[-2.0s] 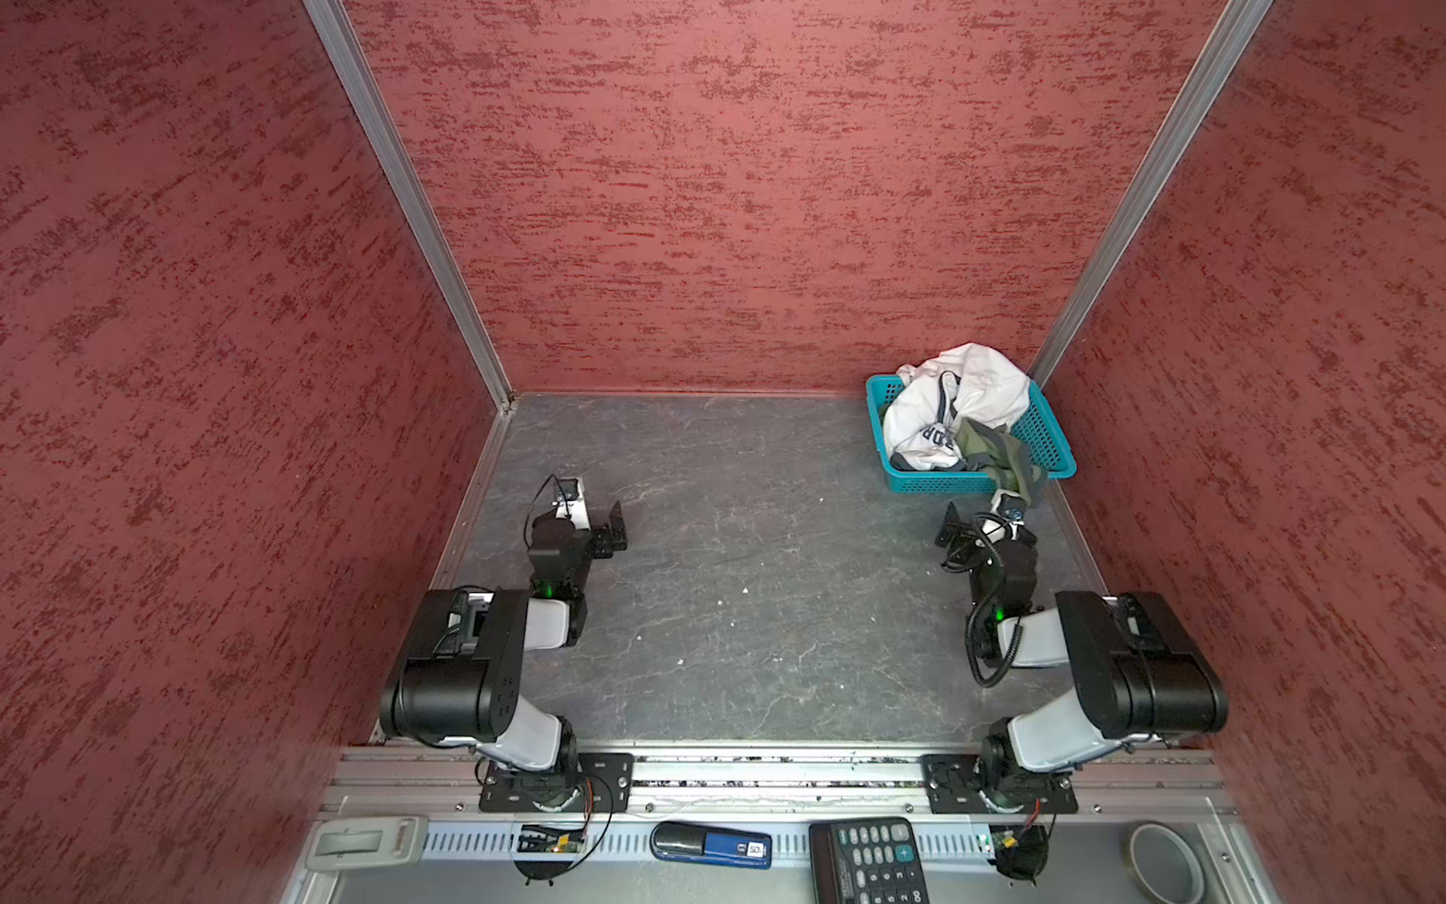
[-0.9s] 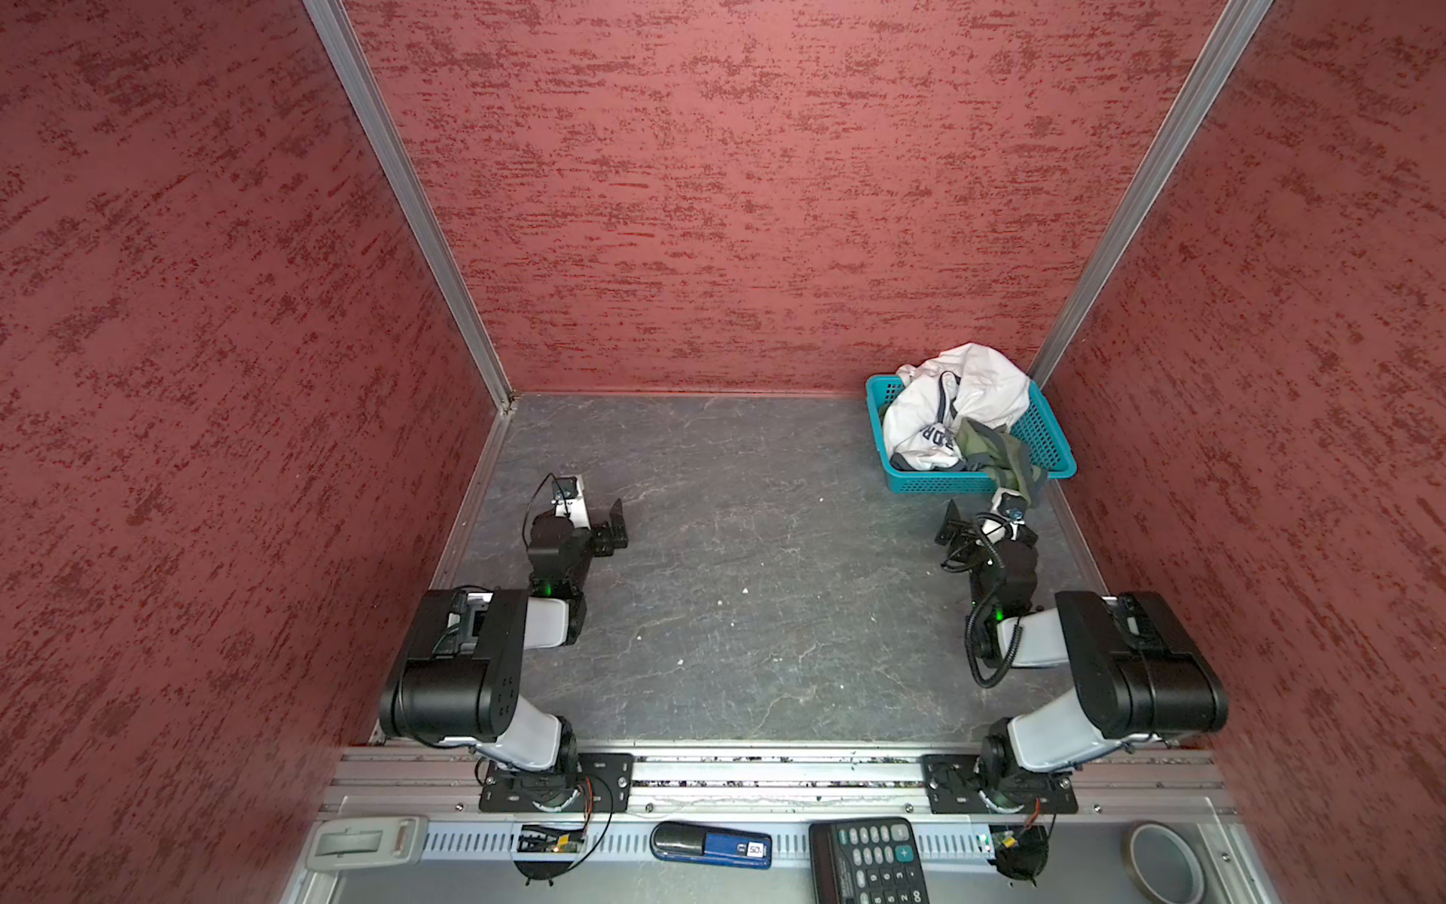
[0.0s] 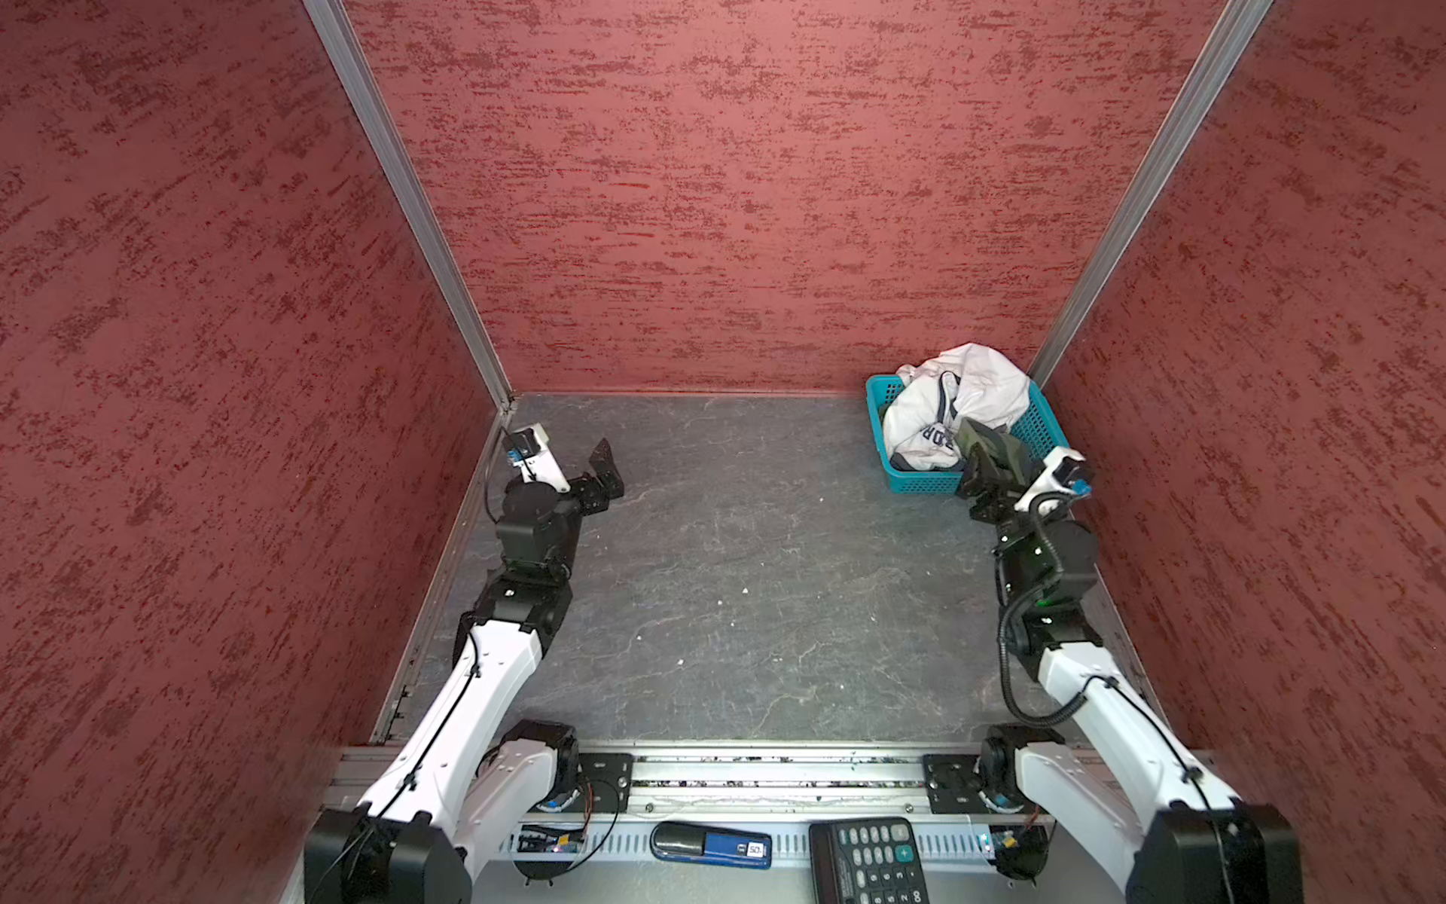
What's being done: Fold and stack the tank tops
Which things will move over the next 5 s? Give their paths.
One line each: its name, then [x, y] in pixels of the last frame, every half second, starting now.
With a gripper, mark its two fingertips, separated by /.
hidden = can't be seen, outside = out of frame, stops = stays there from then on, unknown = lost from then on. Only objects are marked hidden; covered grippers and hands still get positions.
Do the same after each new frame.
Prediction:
white tank top with dark trim: [953, 402] [953, 402] [953, 402] [953, 402] [953, 402] [953, 402] [949, 407] [949, 386] [940, 328] [833, 451] [748, 549]
robot's left gripper: [549, 460]/[605, 443] [573, 519]/[613, 487] [627, 530]/[679, 521] [624, 534]/[678, 527] [624, 534]/[678, 527] [623, 535]/[676, 527] [620, 534]/[674, 526] [620, 534]/[673, 526] [617, 534]/[671, 526] [595, 536]/[651, 524] [643, 540]/[695, 536]
robot's right gripper: [974, 446]/[1030, 460] [939, 452]/[986, 468] [933, 407]/[981, 427] [941, 408]/[979, 421] [912, 424]/[951, 432] [918, 433]/[933, 435] [949, 369]/[950, 369] [982, 317]/[983, 317] [989, 167]/[990, 167] [795, 309]/[796, 308] [824, 453]/[869, 451]

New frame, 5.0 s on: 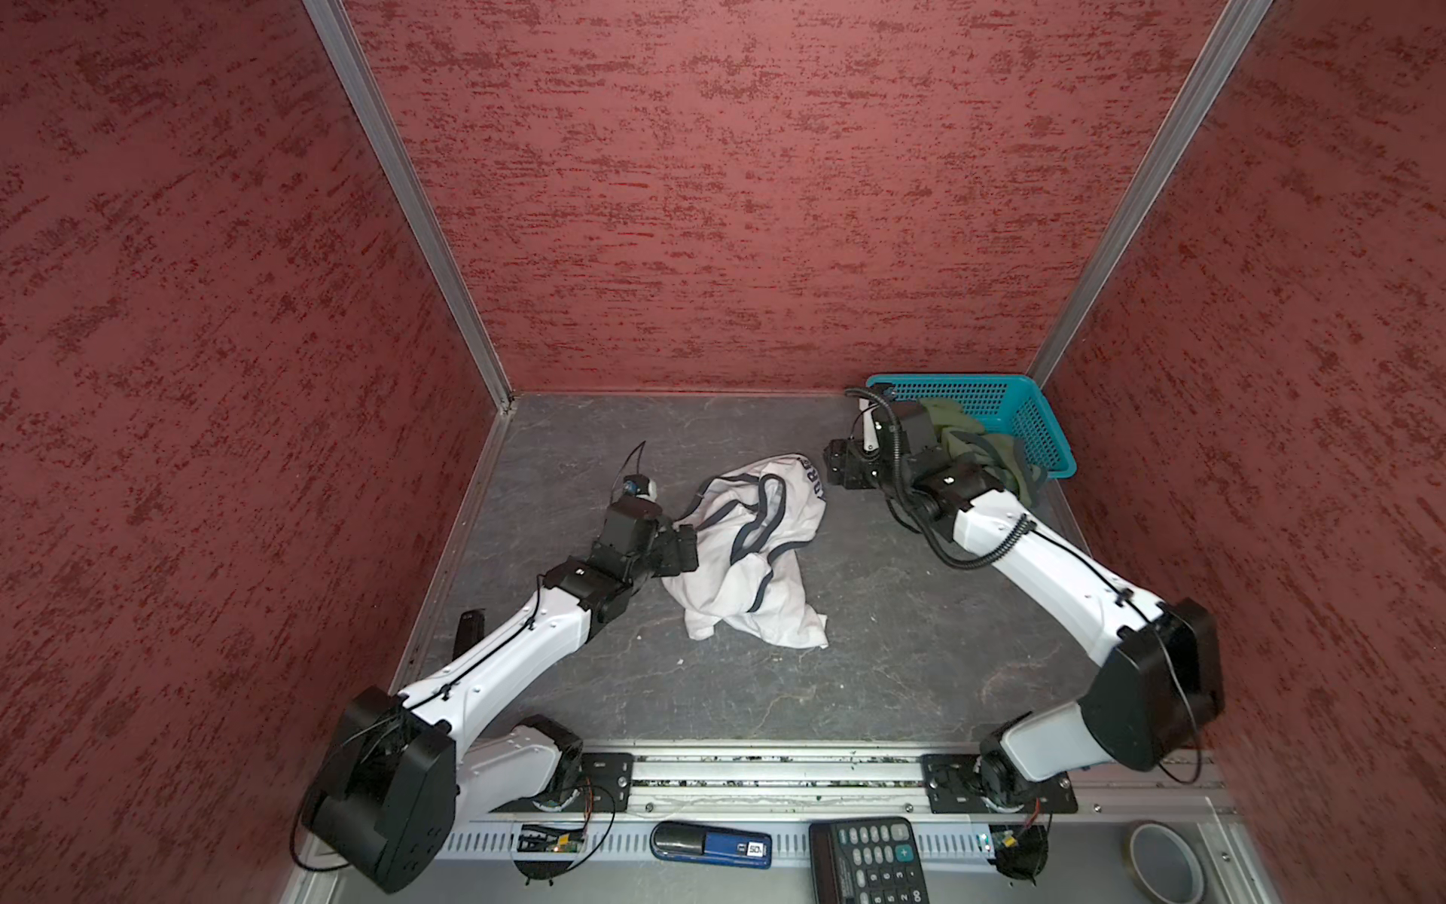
white tank top with dark trim: [748, 549] [748, 549] [745, 548] [731, 539] [718, 531] [711, 539] [716, 569] [721, 599] [721, 599] [721, 599] [757, 572]
robot's left gripper: [643, 540]/[695, 536] [751, 544]/[794, 557] [749, 560]/[764, 564] [722, 497]/[725, 497] [628, 465]/[630, 464] [565, 455]/[568, 452] [553, 583]/[572, 557] [596, 554]/[631, 528] [615, 579]/[652, 556] [611, 584]/[648, 561] [602, 573]/[640, 550]
robot's right gripper: [824, 453]/[869, 451] [864, 520]/[908, 527] [858, 541]/[898, 549] [819, 572]/[854, 576] [784, 624]/[807, 621] [853, 539]/[853, 539] [865, 568]/[870, 568] [853, 553]/[885, 556] [823, 601]/[851, 606] [826, 592]/[826, 592] [870, 486]/[870, 486]

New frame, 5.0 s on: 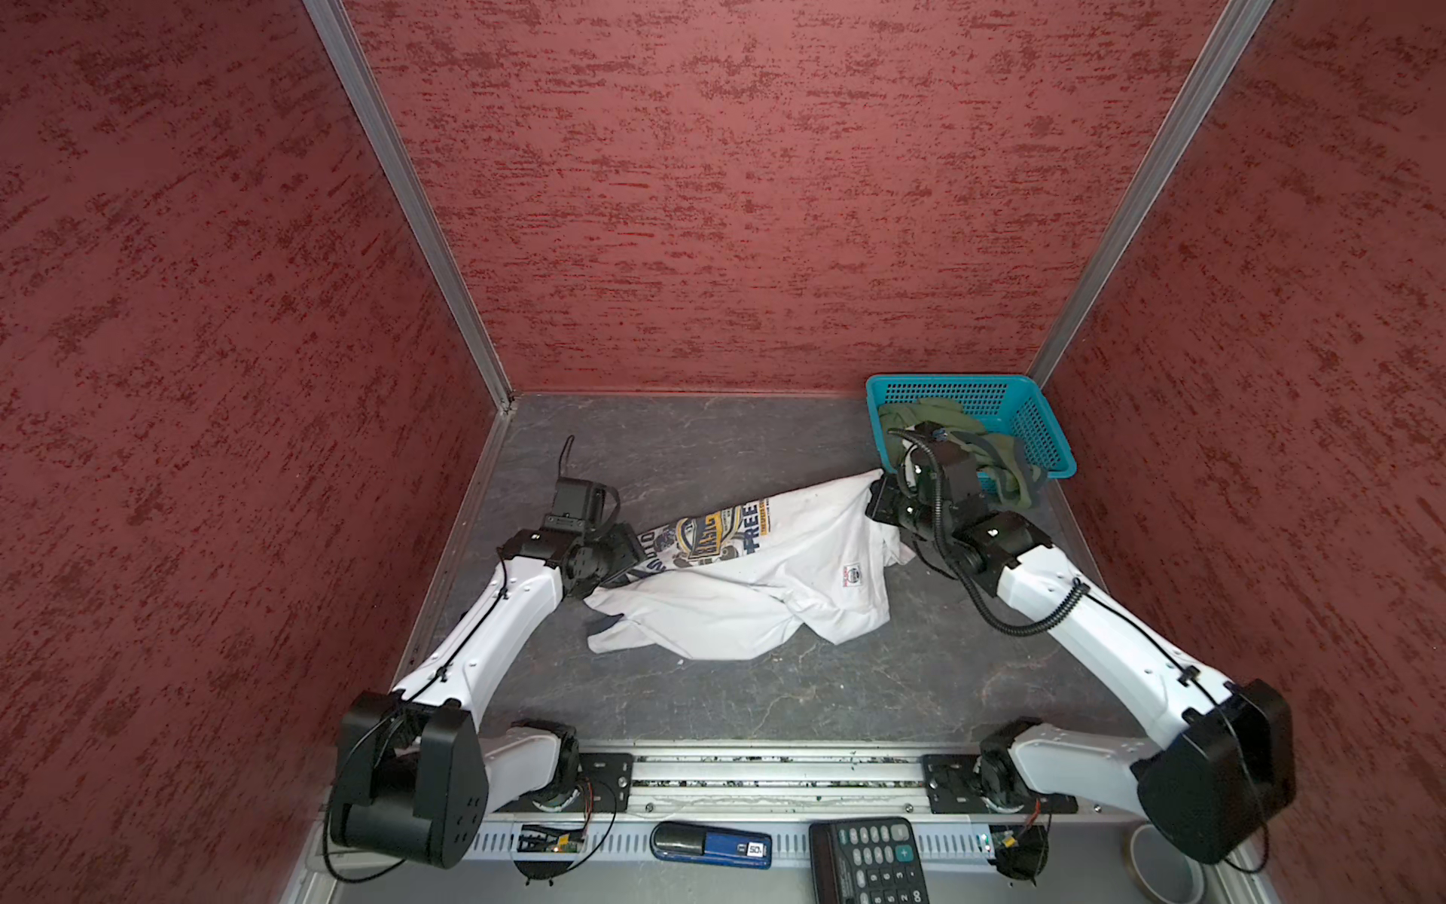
white tank top with dark trim: [757, 572] [754, 573] [752, 574] [743, 563] [726, 537] stops
robot's left gripper: [602, 573]/[640, 550] [645, 570]/[685, 558] [656, 560]/[677, 553] [656, 516]/[657, 516] [595, 452]/[596, 452] [627, 468]/[646, 457] [623, 520]/[656, 504] [643, 541]/[669, 530] [645, 539]/[664, 531] stops
robot's right gripper: [870, 486]/[870, 486] [868, 492]/[869, 492] [864, 491]/[864, 491] [867, 491]/[868, 491] [867, 459]/[868, 459] [835, 452]/[853, 456] [854, 511]/[881, 516] [847, 547]/[868, 552] [838, 554]/[857, 558] [836, 582]/[854, 586] [843, 581]/[844, 581]

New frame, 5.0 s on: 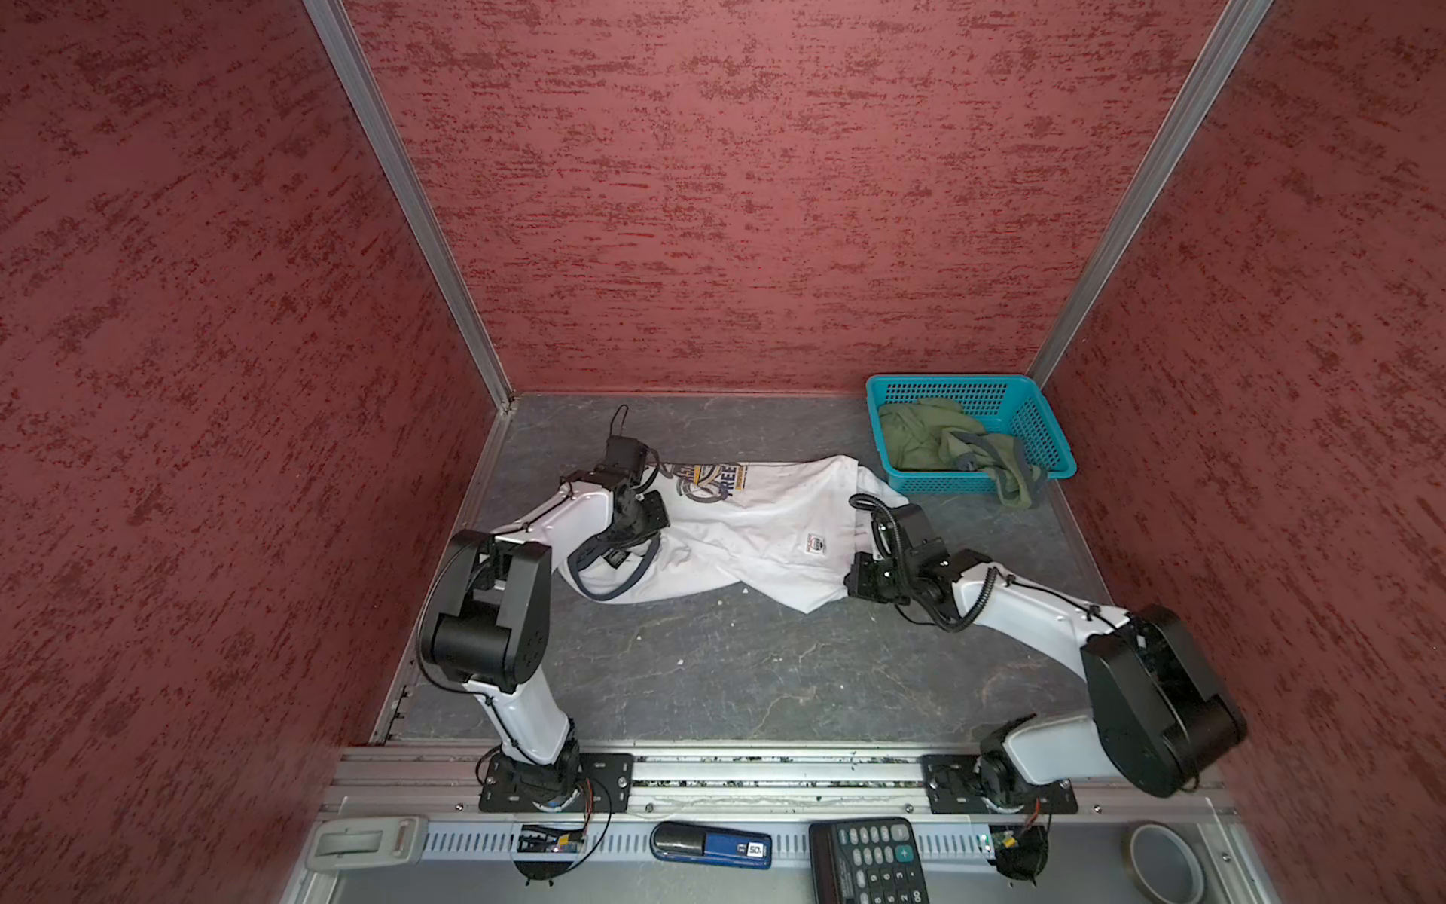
white tank top with dark trim: [723, 529] [730, 529] [800, 542] [813, 571] [818, 584] [818, 584] [818, 585] [818, 585] [827, 585] [756, 545] [711, 559]
robot's left gripper: [653, 532]/[657, 530] [630, 484]/[630, 484] [558, 438]/[559, 438] [670, 548]/[690, 543] [739, 579]/[758, 577] [750, 573]/[772, 572] [744, 583]/[763, 581] [756, 579]/[763, 579] [750, 539]/[751, 539] [640, 484]/[641, 483] [601, 451]/[602, 451]
robot's right gripper: [843, 581]/[844, 581] [870, 508]/[870, 508] [917, 448]/[918, 448] [887, 514]/[887, 514] [892, 519]/[893, 519] [892, 523]/[892, 523] [890, 524]/[890, 524] [889, 526]/[889, 526] [901, 521]/[902, 521] [914, 482]/[914, 482] [906, 457]/[906, 457]

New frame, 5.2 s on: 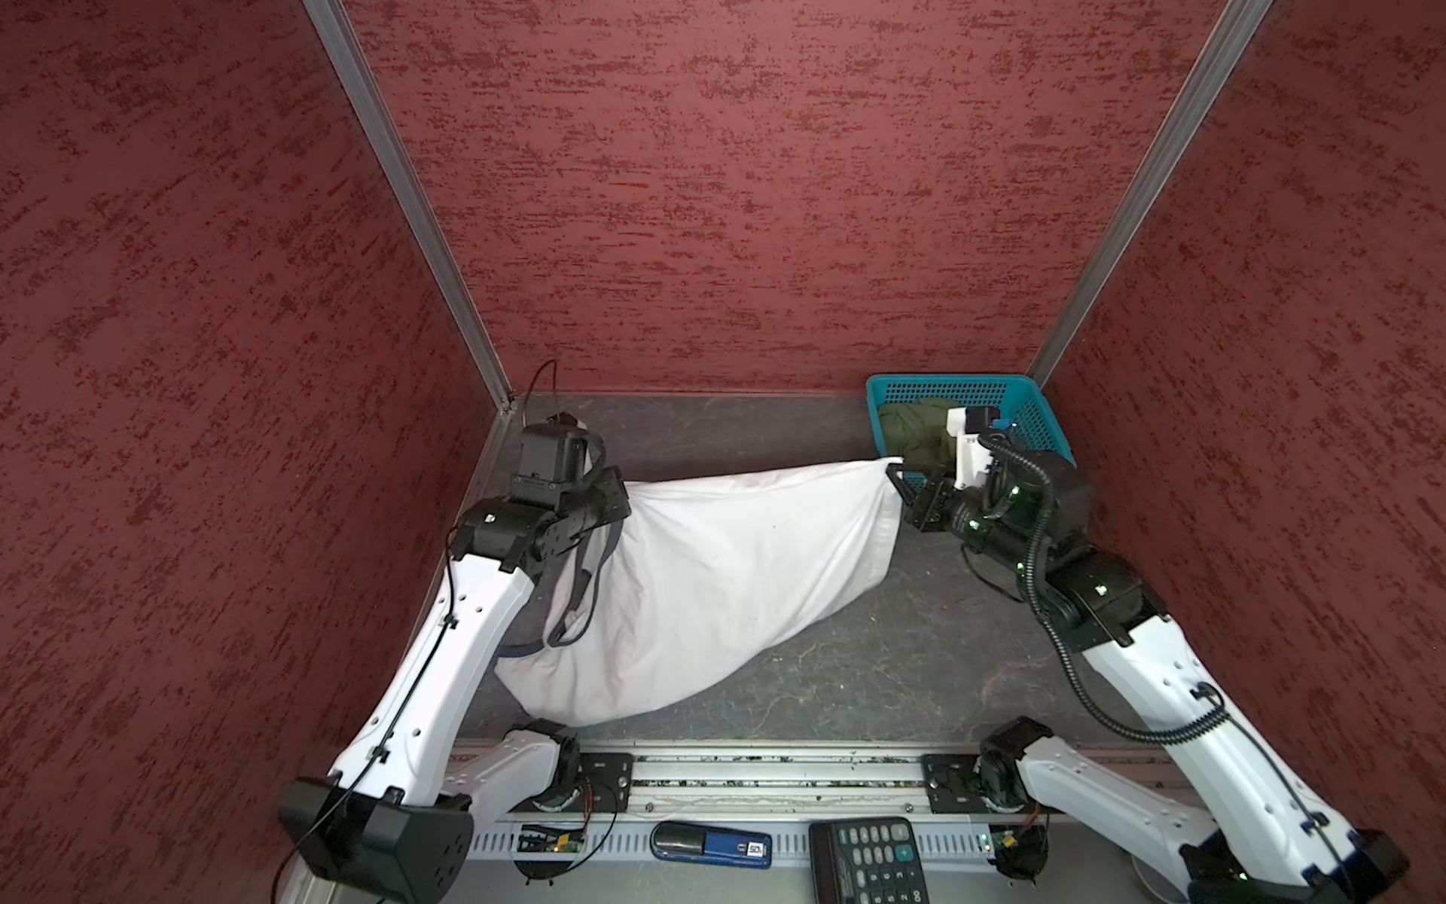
white tank top with dark trim: [700, 579] [733, 555] [757, 579] [748, 595] [738, 611] [735, 614] stops
robot's left gripper: [615, 490]/[616, 489] [571, 480]/[573, 480] [584, 414]/[585, 414] [664, 478]/[686, 468] [570, 525]/[600, 504] [567, 533]/[591, 517] [574, 545]/[587, 536] [574, 511]/[575, 510] [538, 512]/[547, 503] [616, 487]/[647, 472] [677, 493]/[700, 487]
robot's right gripper: [887, 467]/[888, 467] [951, 472]/[951, 472] [988, 410]/[989, 410] [869, 463]/[879, 464] [868, 475]/[902, 480] [854, 544]/[883, 550] [844, 551]/[871, 558] [838, 577]/[864, 583] [846, 574]/[868, 579] [855, 526]/[882, 531] [859, 531]/[885, 537]

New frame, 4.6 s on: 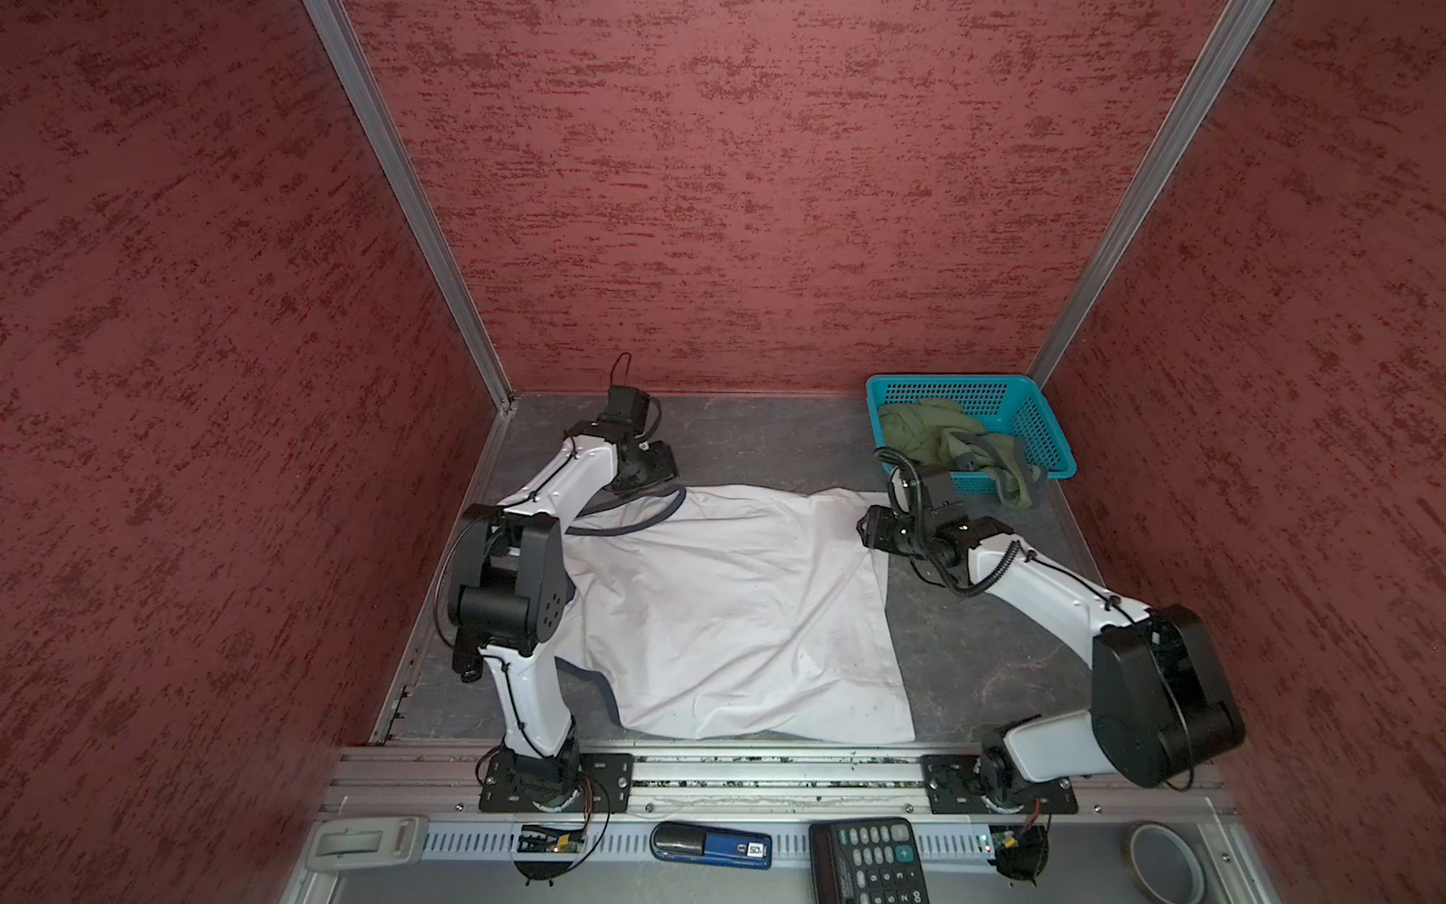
robot's left gripper: [641, 485]/[672, 473] [683, 492]/[701, 487] [679, 497]/[680, 497] [661, 487]/[661, 486] [648, 493]/[649, 493] [630, 495]/[630, 495] [630, 495]/[630, 495] [629, 496]/[629, 496] [628, 495]/[629, 495] [625, 498]/[626, 497] [617, 515]/[617, 514]
robot's right gripper: [857, 525]/[883, 530] [859, 532]/[885, 537] [863, 525]/[887, 532] [870, 518]/[893, 528] [857, 497]/[876, 506] [852, 490]/[870, 497] [839, 478]/[854, 484] [839, 487]/[855, 491] [841, 492]/[846, 493] [838, 496]/[838, 496] [783, 555]/[792, 553]

